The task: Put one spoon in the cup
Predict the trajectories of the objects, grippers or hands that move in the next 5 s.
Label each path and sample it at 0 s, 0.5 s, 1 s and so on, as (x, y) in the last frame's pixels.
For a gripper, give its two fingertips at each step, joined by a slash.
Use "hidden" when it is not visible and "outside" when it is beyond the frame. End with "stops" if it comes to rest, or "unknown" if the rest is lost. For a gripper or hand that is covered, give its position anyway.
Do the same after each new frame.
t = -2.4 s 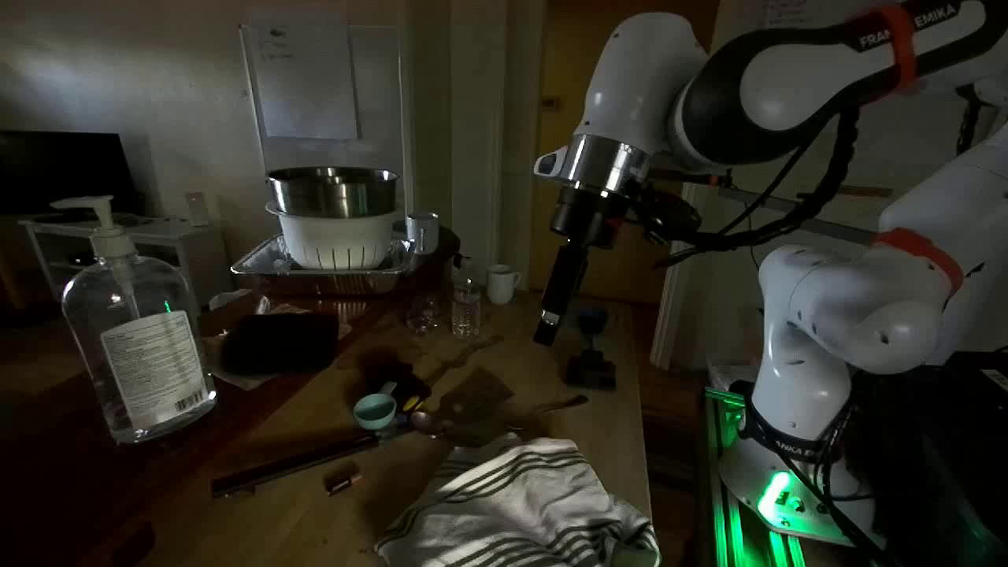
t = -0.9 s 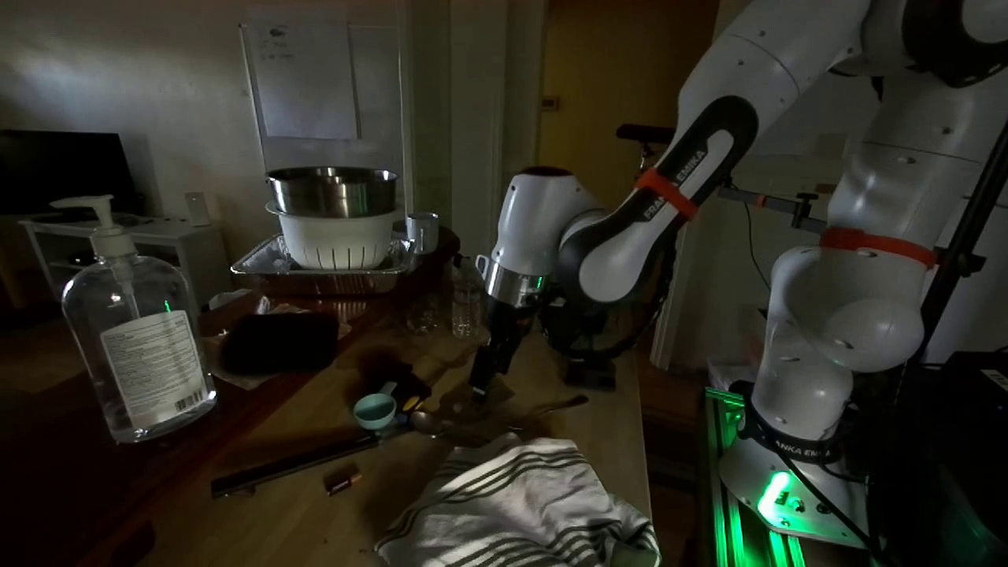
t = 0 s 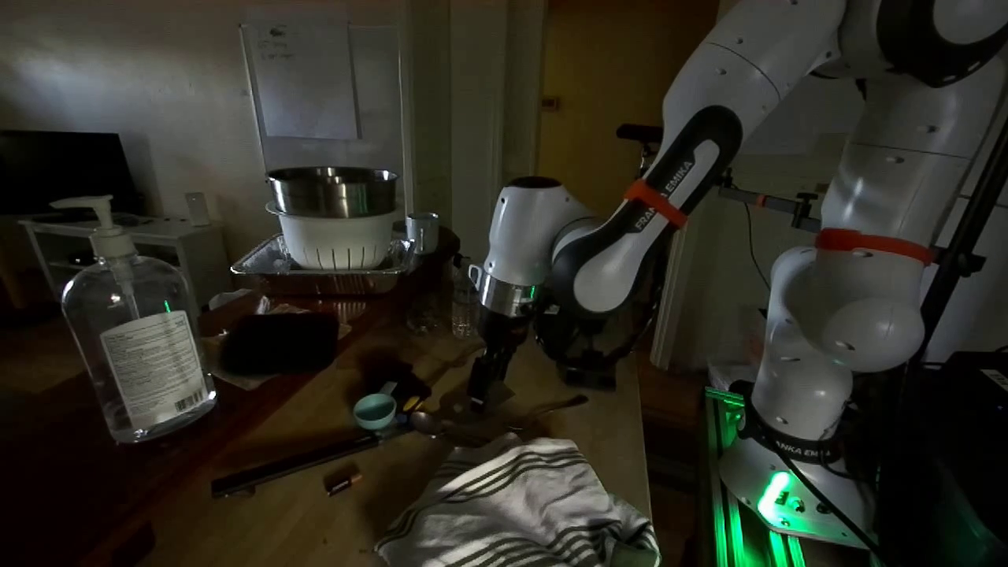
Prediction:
gripper: (497, 379)/(479, 410) (491, 403)/(474, 437) (467, 420)/(454, 443) (459, 432)/(451, 444) (464, 429)/(455, 445) (467, 431)/(458, 447) (465, 434)/(454, 453) (455, 443)/(453, 448) (456, 443)/(451, 452) (455, 447)/(454, 449) (451, 432)/(449, 434)

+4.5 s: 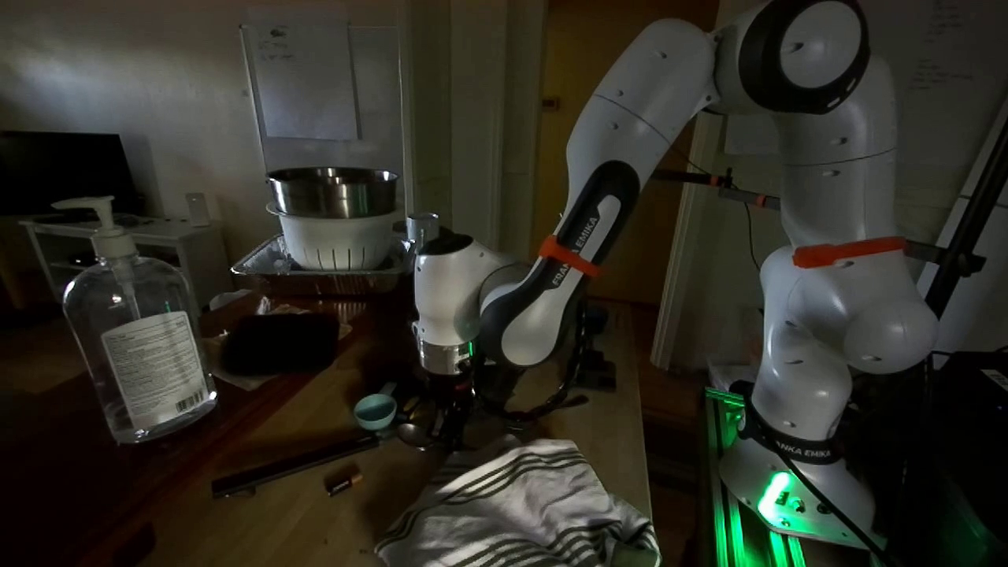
striped white towel: (518, 512) (518, 512) (518, 512) (518, 512) (518, 512) (513, 506) (511, 504) (518, 513) (559, 535) stops
gripper: (455, 447)/(454, 449) (451, 434)/(449, 436) (465, 423)/(459, 434) (477, 425)/(466, 451) (478, 438)/(471, 455) (465, 439)/(463, 444) (464, 430)/(463, 431) (473, 461)/(473, 462) (497, 553)/(498, 554) (489, 476)/(487, 500) (485, 413)/(469, 450)

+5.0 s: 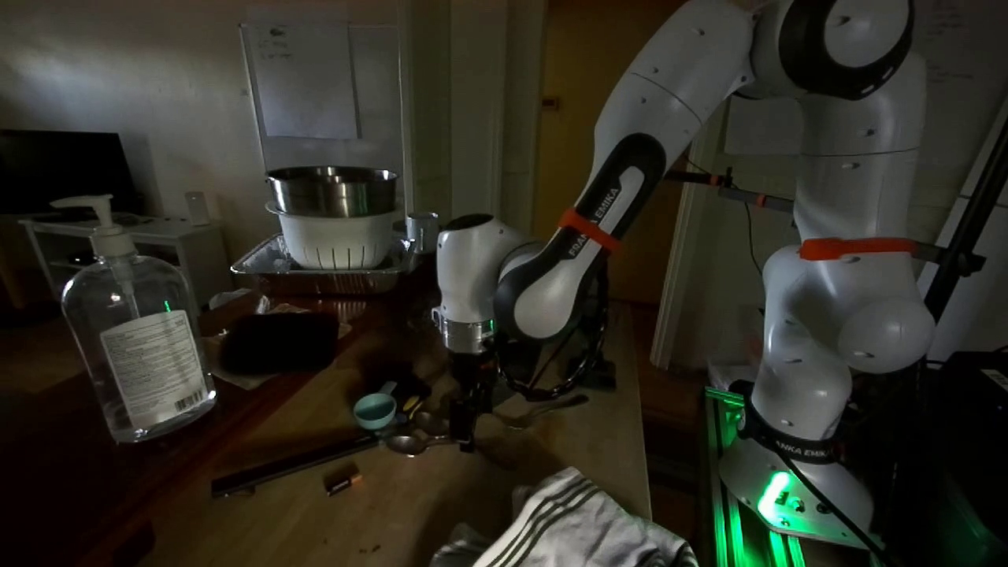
gripper: (485, 413)/(469, 450) (477, 417)/(460, 439) (467, 427)/(456, 439) (459, 431)/(454, 436) (459, 431)/(453, 438) (463, 435)/(455, 443) (463, 434)/(458, 440) (465, 431)/(458, 438) (467, 428)/(463, 433) (474, 423)/(461, 436) (468, 429)/(465, 432)

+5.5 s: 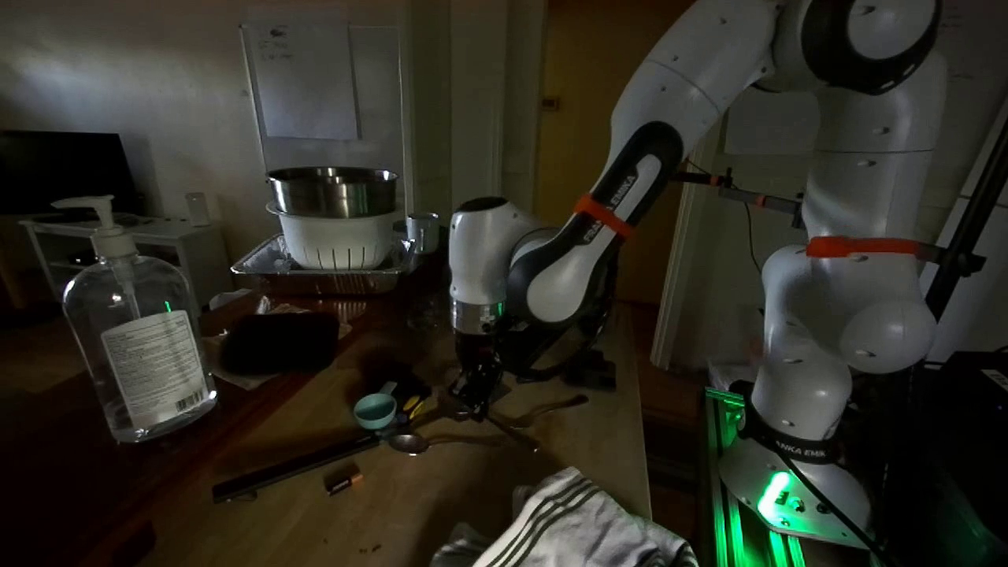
metal spoon: (485, 422) (518, 364) (534, 280) (527, 269) (518, 255) (510, 242) (503, 238) (500, 242) (492, 250) stops
gripper: (481, 416)/(478, 418) (509, 363)/(508, 365) (539, 287)/(537, 287) (534, 280)/(533, 279) (519, 243)/(517, 242) (508, 243)/(505, 242) (504, 243)/(501, 241) (499, 246)/(497, 245) (488, 252)/(485, 251) stops

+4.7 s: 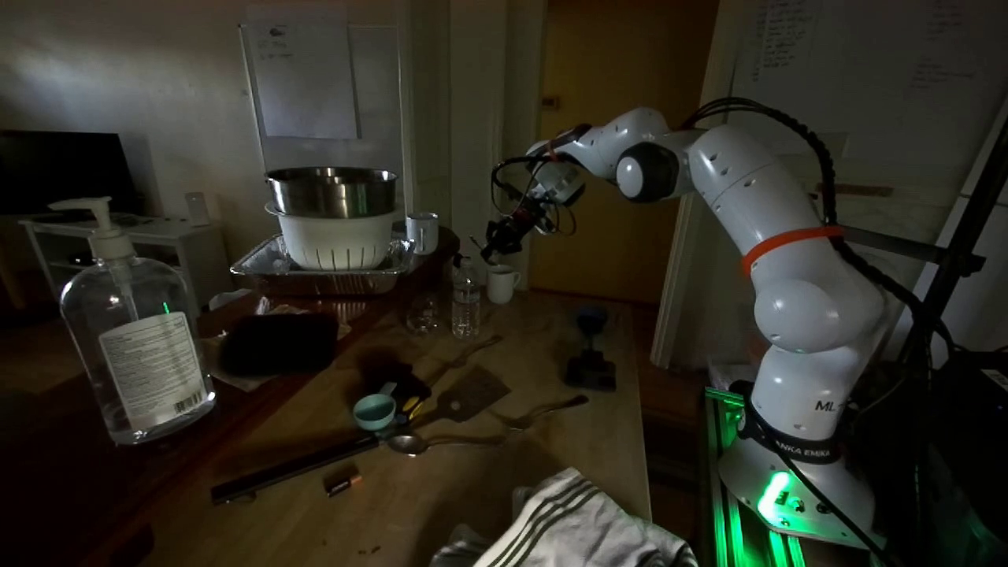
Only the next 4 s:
metal spoon: (485, 254) (488, 256) (490, 259) (491, 262) (493, 266) (496, 275) stops
gripper: (486, 259)/(484, 258) (490, 262)/(488, 261) (492, 266)/(491, 265) (495, 271)/(493, 270) (499, 274)/(493, 270) (501, 272)/(492, 265) (505, 255)/(491, 245) (531, 230)/(499, 219) (517, 202)/(478, 195)

